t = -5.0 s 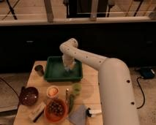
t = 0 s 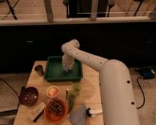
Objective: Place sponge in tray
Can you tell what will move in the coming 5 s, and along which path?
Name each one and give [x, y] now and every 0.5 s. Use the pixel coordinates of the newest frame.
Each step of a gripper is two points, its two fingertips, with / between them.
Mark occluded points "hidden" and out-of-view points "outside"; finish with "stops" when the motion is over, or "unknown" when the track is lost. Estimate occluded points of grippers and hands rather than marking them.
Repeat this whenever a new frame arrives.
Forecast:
robot's right gripper: [67, 69]/[65, 67] [67, 68]/[65, 67] [67, 68]/[66, 67] [68, 68]/[65, 67] [68, 68]/[66, 67] [68, 68]/[66, 67] [68, 68]/[66, 67] [69, 68]/[67, 67] [70, 68]/[66, 66] [73, 71]/[62, 64] [74, 71]/[62, 64]

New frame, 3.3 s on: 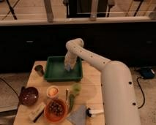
blue-gray sponge: [70, 67] [70, 67] [70, 67] [69, 67] [71, 69] [73, 71] stops
robot's right gripper: [69, 68]/[67, 67] [69, 68]/[67, 67] [72, 70]/[64, 65] [74, 71]/[62, 64] [74, 71]/[62, 64] [75, 70]/[62, 62] stops

